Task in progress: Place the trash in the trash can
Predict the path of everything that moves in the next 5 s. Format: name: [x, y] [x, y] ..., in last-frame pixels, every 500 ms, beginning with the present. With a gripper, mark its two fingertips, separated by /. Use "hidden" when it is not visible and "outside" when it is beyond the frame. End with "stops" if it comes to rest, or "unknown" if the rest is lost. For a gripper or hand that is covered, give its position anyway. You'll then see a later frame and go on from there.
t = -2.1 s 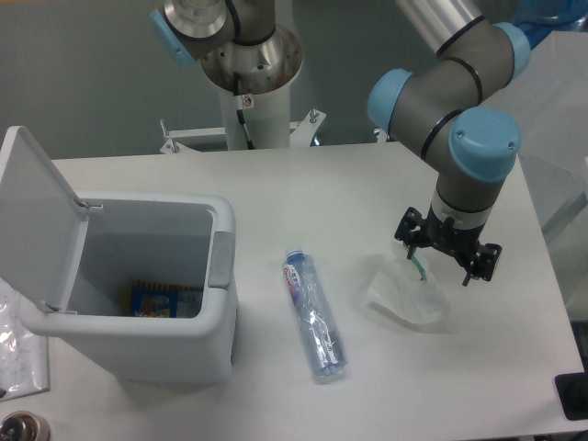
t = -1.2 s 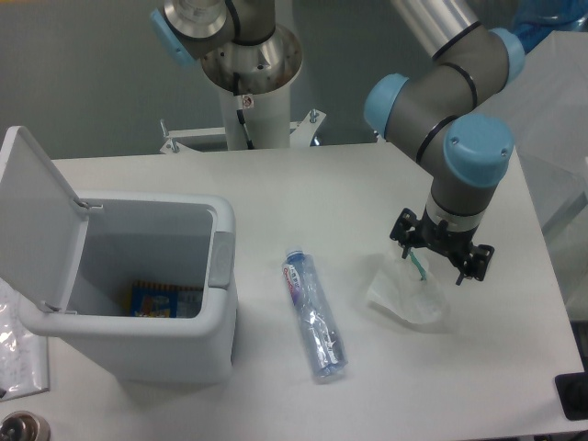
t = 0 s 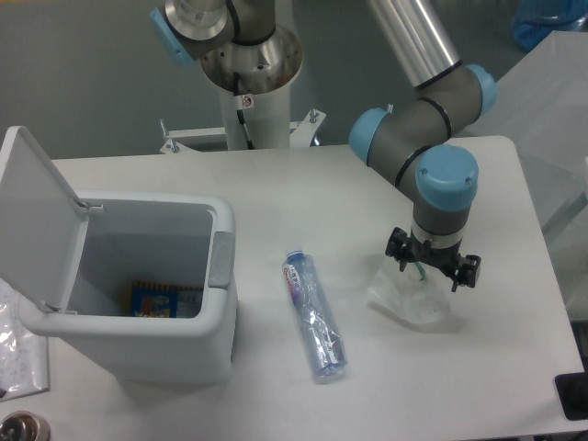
crumpled white plastic wrapper: [408, 292] [408, 292] [408, 292] [408, 300] [406, 301] [409, 316] [391, 348] [361, 331] [282, 293] [200, 271] [169, 274]
gripper: [455, 287]/[407, 268] [449, 289]/[402, 270] [447, 293]/[401, 273] [428, 295]/[412, 288] [422, 293]/[419, 292] [432, 307]/[429, 307] [415, 344]/[412, 343] [383, 330]/[379, 329] [317, 288]/[313, 286] [220, 272]/[213, 269] [220, 273]/[158, 242]

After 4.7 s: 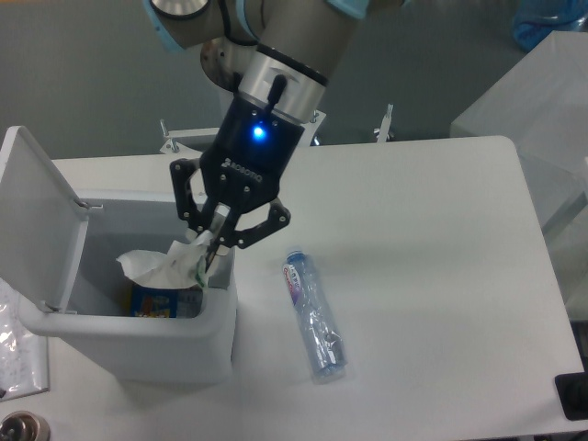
crumpled white plastic wrapper: [169, 266] [169, 280] [168, 293] [168, 300] stops
gripper: [204, 270]/[189, 263] [228, 273]/[156, 236] [262, 275]/[189, 242] [393, 320]/[327, 301] [428, 346]/[370, 339] [422, 352]/[368, 349] [411, 353]/[359, 350] [402, 347]/[351, 344] [370, 354]/[320, 350] [358, 356]/[310, 353] [355, 359]/[307, 358]

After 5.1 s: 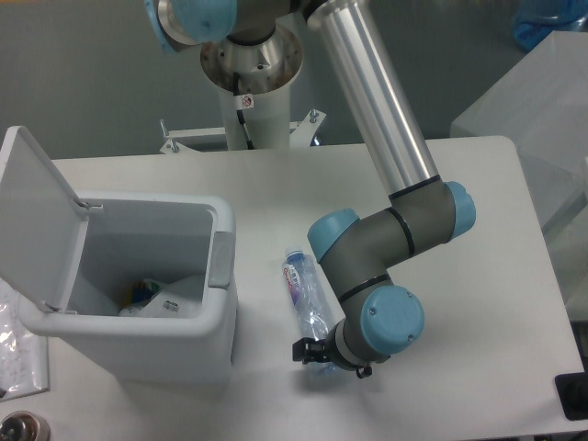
clear plastic bottle: [314, 315] [314, 315] [314, 315] [315, 314] [317, 311] [342, 331] [350, 333] [330, 321] [276, 291] [227, 268] [196, 264]
gripper: [356, 359]/[308, 358] [348, 363]/[307, 362] [348, 365]/[309, 363] [345, 365]/[311, 364] [349, 364]/[314, 362] [382, 383]/[342, 380] [412, 395]/[360, 389] [395, 348]/[334, 334] [343, 321]/[280, 299] [244, 287]/[181, 261] [198, 275]/[143, 248]

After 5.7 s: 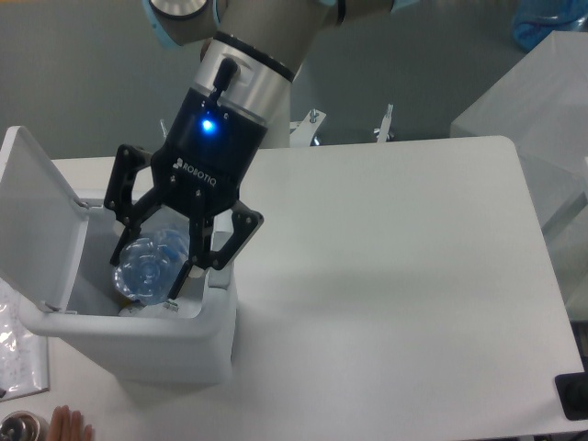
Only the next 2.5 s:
clear plastic bottle: [154, 260] [148, 272] [145, 282] [143, 287] stops
gripper: [175, 294]/[127, 267] [163, 304]/[104, 267] [170, 294]/[101, 248] [381, 292]/[303, 265] [488, 304]/[416, 294] [512, 313]/[443, 307]

